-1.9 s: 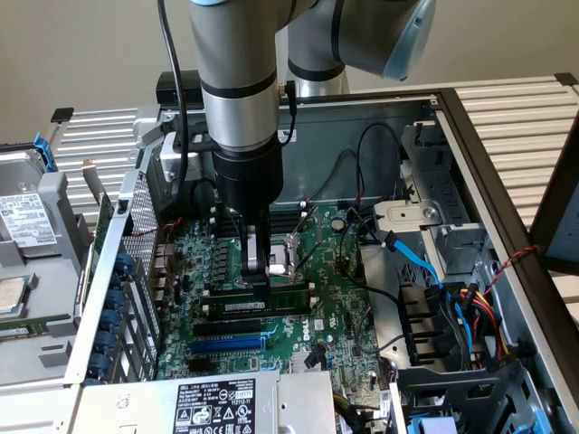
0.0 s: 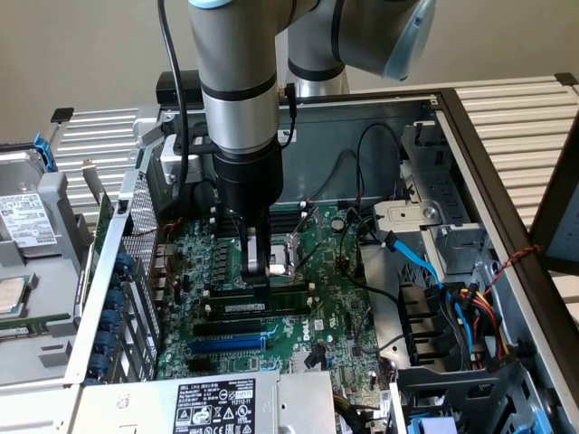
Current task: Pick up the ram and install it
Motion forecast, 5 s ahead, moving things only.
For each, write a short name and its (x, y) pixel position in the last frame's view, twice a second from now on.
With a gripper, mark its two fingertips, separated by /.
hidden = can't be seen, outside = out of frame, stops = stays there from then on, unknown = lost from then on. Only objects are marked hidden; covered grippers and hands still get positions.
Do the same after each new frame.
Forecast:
black robot gripper: (261, 298)/(261, 294) (261, 298)/(261, 294) (261, 298)/(261, 294) (261, 298)/(261, 294) (261, 292)/(261, 288) (261, 286)/(261, 281) stops

